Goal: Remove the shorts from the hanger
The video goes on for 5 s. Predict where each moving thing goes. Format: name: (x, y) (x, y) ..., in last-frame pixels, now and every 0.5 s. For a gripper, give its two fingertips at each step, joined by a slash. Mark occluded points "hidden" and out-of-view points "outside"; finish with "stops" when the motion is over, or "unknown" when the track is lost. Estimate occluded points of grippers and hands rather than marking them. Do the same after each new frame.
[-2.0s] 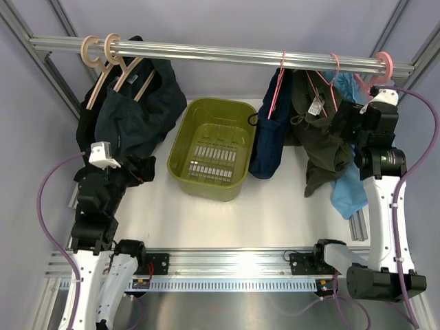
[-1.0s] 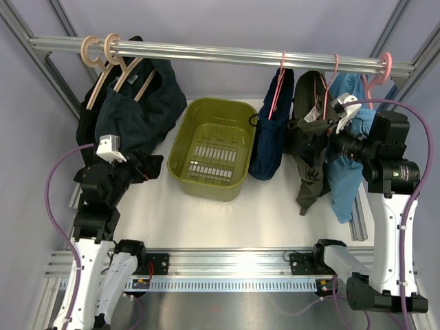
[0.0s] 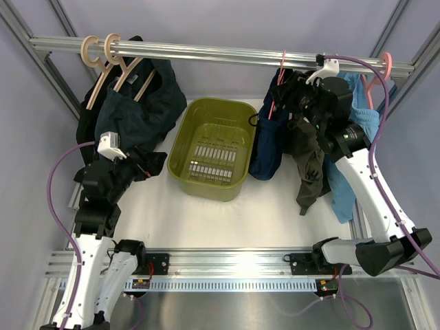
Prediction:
navy blue shorts: (271, 131) (271, 133) (272, 136) (273, 139) (275, 162) (277, 182) (276, 186) (277, 184) (276, 187) (273, 195) (271, 202)
thin pink hanger: (278, 88) (280, 93) (282, 99) (285, 105) (280, 134) (275, 156) (274, 160) (274, 159) (268, 161) (272, 147) (275, 122)
robot's left gripper: (146, 157)/(165, 152) (147, 158)/(166, 153) (150, 158)/(168, 153) (159, 152)/(174, 148) (211, 148)/(226, 147) (239, 146)/(256, 148) (250, 148)/(254, 148) (235, 135)/(236, 135) (236, 128)/(236, 128) (244, 145)/(244, 145) (252, 154)/(259, 158)
robot's right gripper: (271, 89)/(284, 92) (272, 92)/(276, 94) (275, 90)/(275, 90) (280, 109)/(280, 109) (278, 163)/(278, 163) (275, 166)/(275, 166) (276, 167)/(276, 167) (280, 176)/(280, 176) (281, 187)/(281, 187) (277, 160)/(277, 160) (273, 114)/(273, 114)

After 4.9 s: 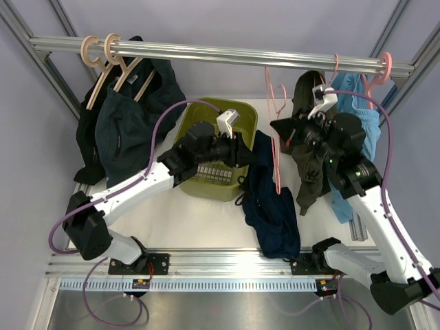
thin pink hanger: (275, 126) (276, 98) (278, 94) (279, 99) (277, 103) stops
robot's left gripper: (253, 156)/(258, 158) (236, 149)/(250, 156) (198, 146)/(218, 155) (186, 150)/(208, 157) (184, 150)/(207, 158) (178, 150)/(203, 157) (169, 151)/(195, 157) (165, 162)/(190, 167) (166, 165)/(190, 170) (169, 165)/(193, 170) (165, 163)/(189, 167)
robot's right gripper: (273, 122)/(273, 122) (277, 80)/(277, 80) (277, 85)/(277, 85) (278, 85)/(282, 86) (272, 93)/(293, 96) (286, 138)/(311, 126) (287, 205)/(301, 181) (277, 223)/(279, 199) (265, 184)/(281, 169) (271, 181)/(271, 181) (276, 205)/(276, 205)

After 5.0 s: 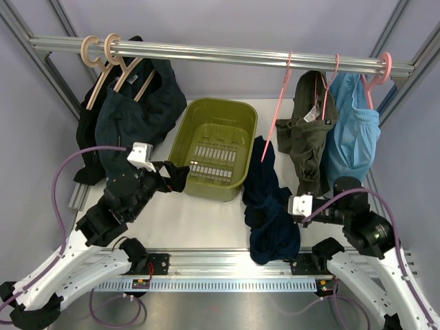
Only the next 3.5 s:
navy blue shorts: (269, 209) (261, 189) (224, 111) (244, 95) (227, 124) (217, 145) (213, 155) (212, 157)
robot's left gripper: (164, 162)/(188, 166) (155, 161)/(179, 163) (152, 161)/(177, 163) (155, 162)/(180, 164) (155, 161)/(180, 163) (154, 162)/(179, 164) (157, 163)/(182, 165) (157, 164)/(182, 166)
robot's right gripper: (276, 204)/(276, 204) (257, 135)/(257, 135) (251, 1)/(251, 1) outside (217, 49)/(217, 49) (218, 99)/(220, 95) (229, 145)/(235, 116) (259, 179)/(272, 157)

